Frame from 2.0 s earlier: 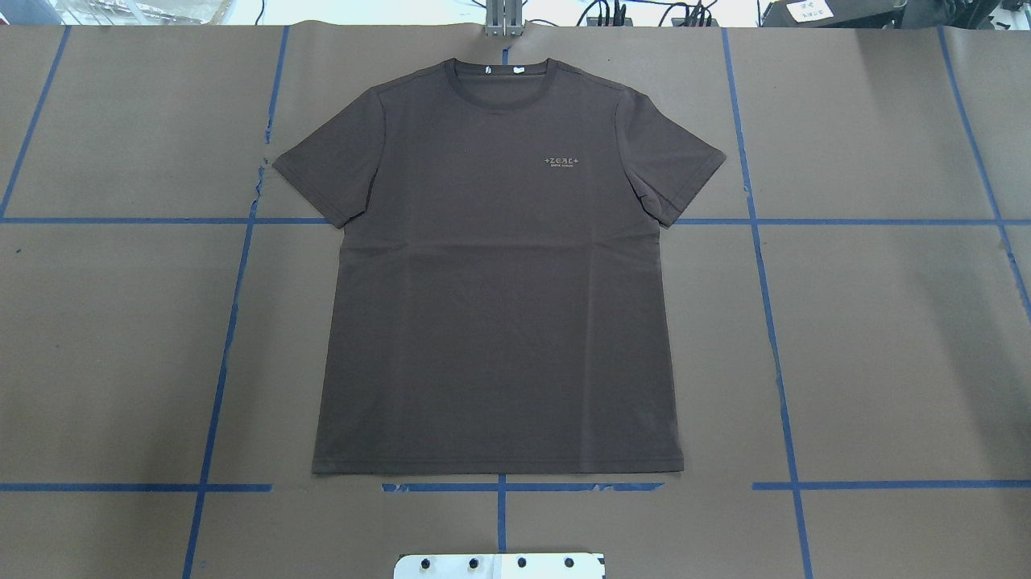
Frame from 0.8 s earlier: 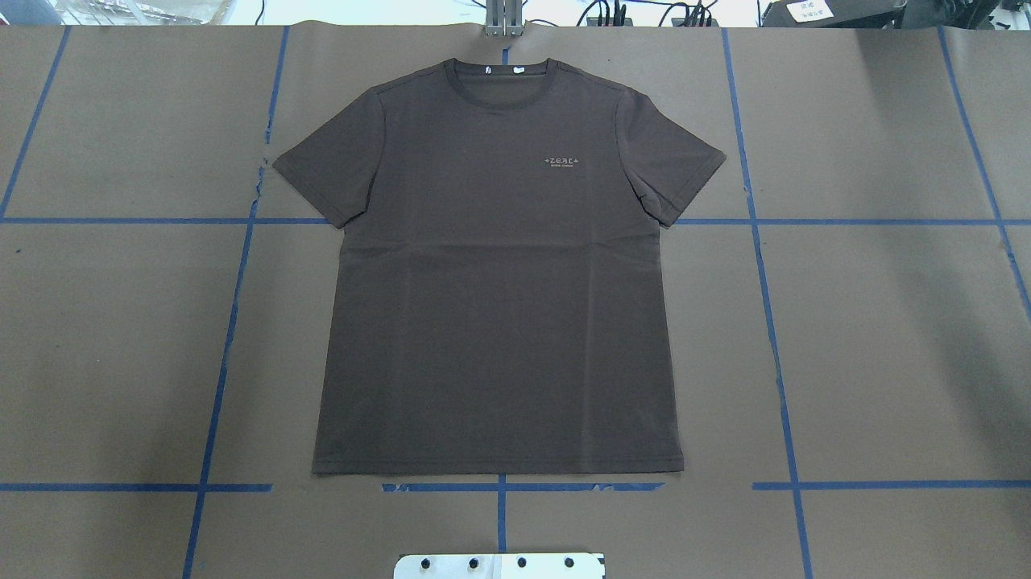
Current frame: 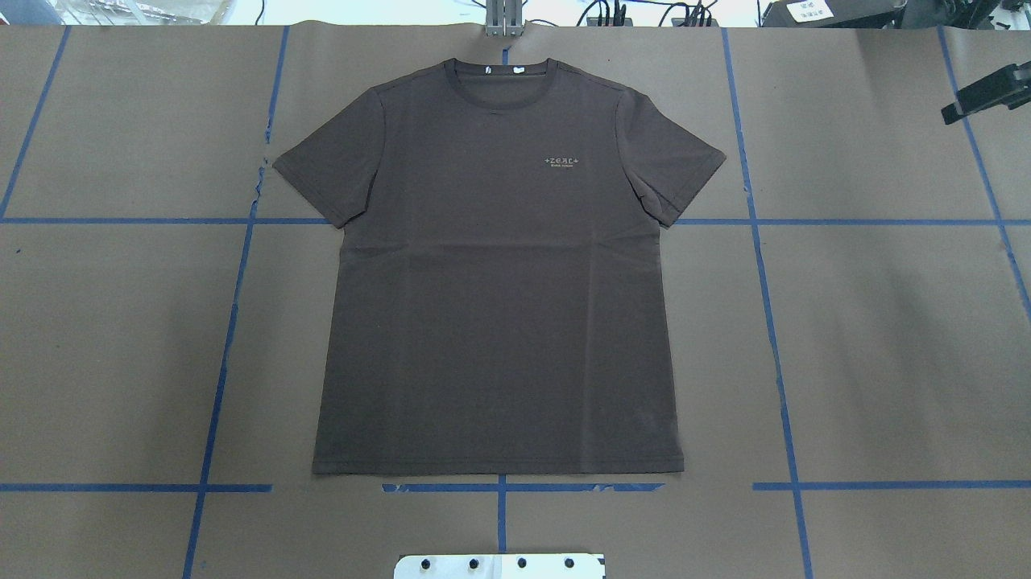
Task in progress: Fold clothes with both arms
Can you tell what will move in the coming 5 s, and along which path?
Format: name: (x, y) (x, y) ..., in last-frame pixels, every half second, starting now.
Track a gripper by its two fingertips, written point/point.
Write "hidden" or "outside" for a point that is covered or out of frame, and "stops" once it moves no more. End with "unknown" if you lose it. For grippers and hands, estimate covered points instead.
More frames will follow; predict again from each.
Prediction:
robot's right gripper: (944, 116)/(1003, 102) (788, 69)/(839, 71) (745, 80)/(788, 83) (727, 107)/(762, 109) (702, 141)/(734, 142) (701, 152)/(732, 153) (702, 154)/(733, 155) (702, 154)/(731, 155) (704, 156)/(733, 157) (708, 156)/(729, 156) (708, 150)/(709, 150)

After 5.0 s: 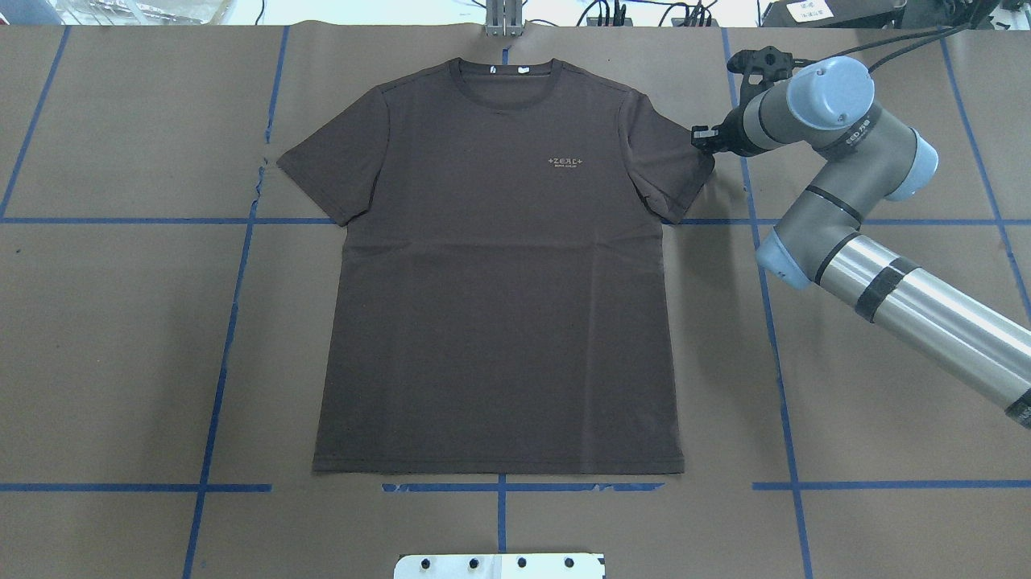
robot's left gripper: outside outside outside outside outside outside/(7, 93) (143, 84)/(192, 94) (228, 126)/(257, 124) (261, 147)/(289, 143) (272, 154)/(298, 151) (275, 158)/(300, 155)
robot's right gripper: (705, 148)/(706, 148) (664, 131)/(665, 131) (608, 132)/(609, 132) (594, 137)/(595, 137) (576, 129)/(594, 131) (614, 87)/(671, 85) (726, 78)/(784, 70) (748, 81)/(806, 72) stops

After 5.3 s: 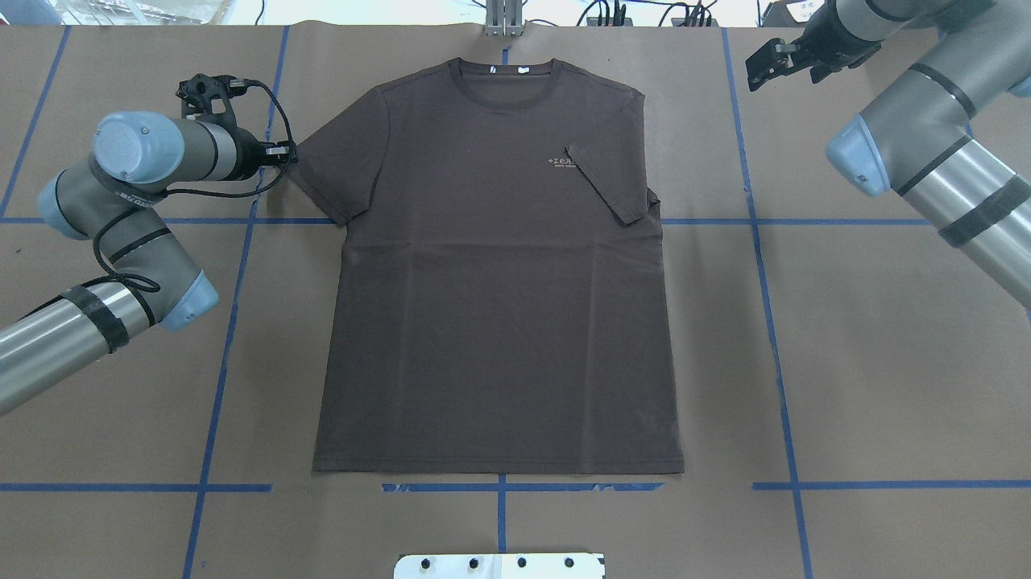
robot's left gripper: (277, 158)/(299, 156) (294, 156)/(294, 156) (324, 138)/(324, 138) (385, 145)/(385, 145) (407, 154)/(409, 154) (390, 155)/(427, 146) (370, 183)/(426, 175) (348, 291)/(405, 284) (324, 399)/(372, 391) (312, 436)/(352, 428) (310, 454)/(351, 447)
robot's right gripper: (752, 85)/(810, 77) (752, 85)/(810, 77) (753, 85)/(810, 77) (753, 84)/(810, 77) (751, 86)/(809, 79) (719, 104)/(777, 101) (631, 199)/(691, 207) (613, 338)/(676, 351) (609, 364)/(672, 377) stops

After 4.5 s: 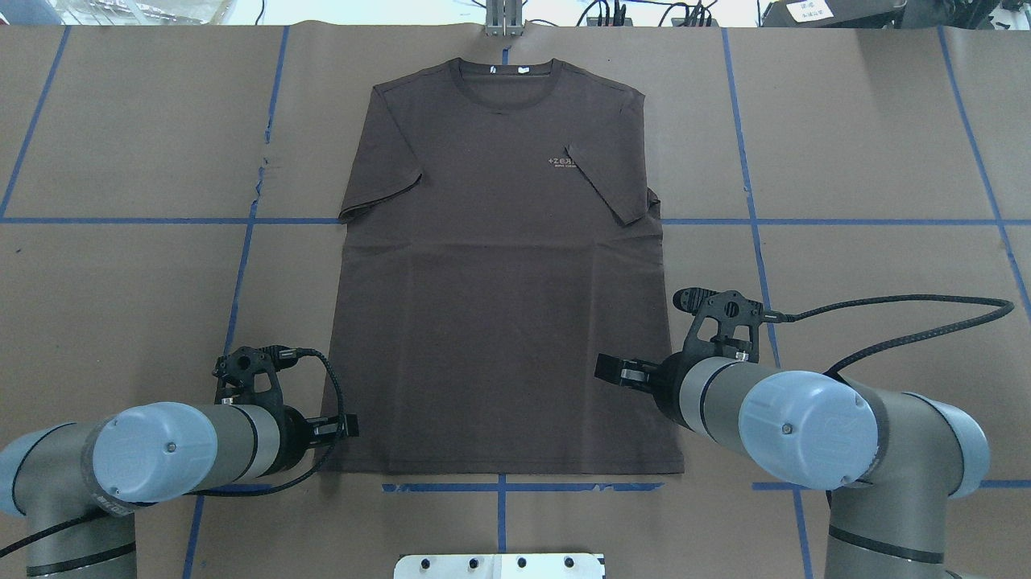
robot's left gripper: (312, 436)/(352, 428) (310, 454)/(351, 447) (312, 461)/(351, 454) (312, 462)/(350, 456) (321, 461)/(339, 458) (330, 460)/(331, 460) (340, 458)/(341, 458) (346, 455)/(347, 455) stops
robot's right gripper: (609, 365)/(673, 378) (610, 365)/(673, 378) (609, 365)/(672, 378) (607, 365)/(671, 378) (606, 365)/(670, 378) (608, 365)/(670, 378) (622, 368)/(675, 383) (629, 411)/(677, 422) (638, 427)/(682, 437) (644, 430)/(684, 438) (649, 433)/(685, 441)

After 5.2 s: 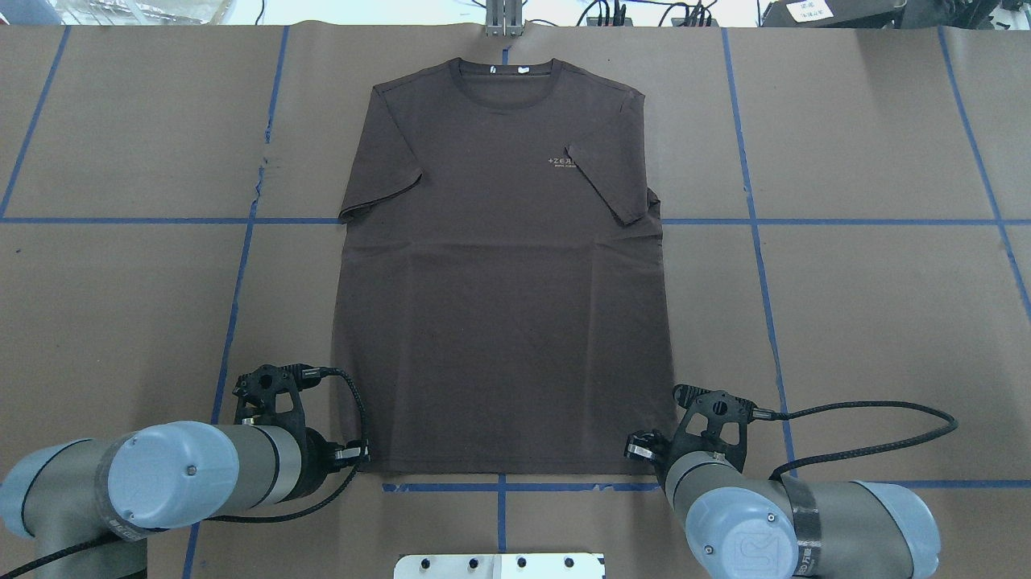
dark brown T-shirt: (501, 273) (501, 273) (501, 273) (501, 273) (501, 273) (503, 275) (506, 278) (505, 288) (501, 327) (498, 349) (497, 290)
robot's left gripper: (353, 455)/(354, 454) (354, 455)/(355, 455) (354, 455)/(355, 455) (354, 455)/(355, 455) (354, 456)/(355, 456) (354, 455)/(355, 455) (355, 456)/(356, 455) (350, 456)/(351, 456) (291, 487)/(292, 487) (300, 451)/(302, 451) (303, 280)/(304, 280)
robot's right gripper: (652, 435)/(680, 442) (663, 443)/(663, 443) (658, 445)/(670, 448) (648, 453)/(689, 461) (653, 457)/(691, 466) (657, 459)/(683, 466) (663, 462)/(665, 462) (656, 452)/(658, 452) (692, 489)/(694, 490) (684, 471)/(686, 471) (673, 335)/(675, 336)

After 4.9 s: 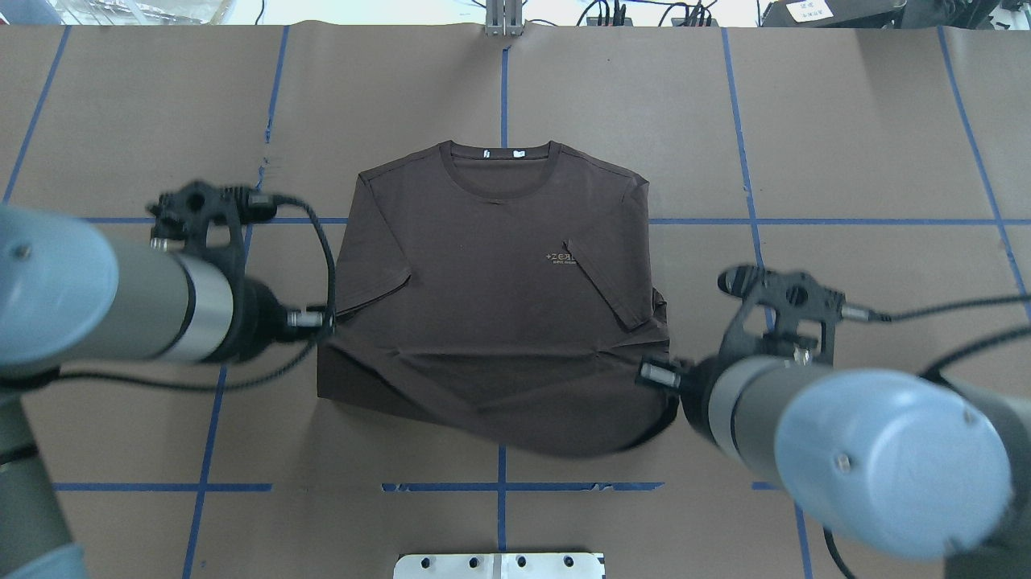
dark brown T-shirt: (498, 296) (492, 267) (485, 250) (485, 241) (487, 238) (487, 238) (487, 238) (487, 238) (487, 238) (487, 238) (478, 235)
robot's left gripper: (309, 308)/(310, 308) (309, 194)/(310, 194) (333, 158)/(334, 158) (336, 154)/(337, 154) (324, 151)/(349, 153) (289, 182)/(347, 190) (297, 282)/(332, 281) (305, 299)/(325, 298) (318, 299)/(337, 297) (324, 300)/(334, 299) (311, 278)/(312, 278)
robot's right gripper: (676, 360)/(678, 361) (642, 240)/(643, 241) (621, 185)/(622, 185) (628, 163)/(630, 163) (627, 161)/(645, 166) (612, 163)/(667, 168) (615, 170)/(672, 175) stops

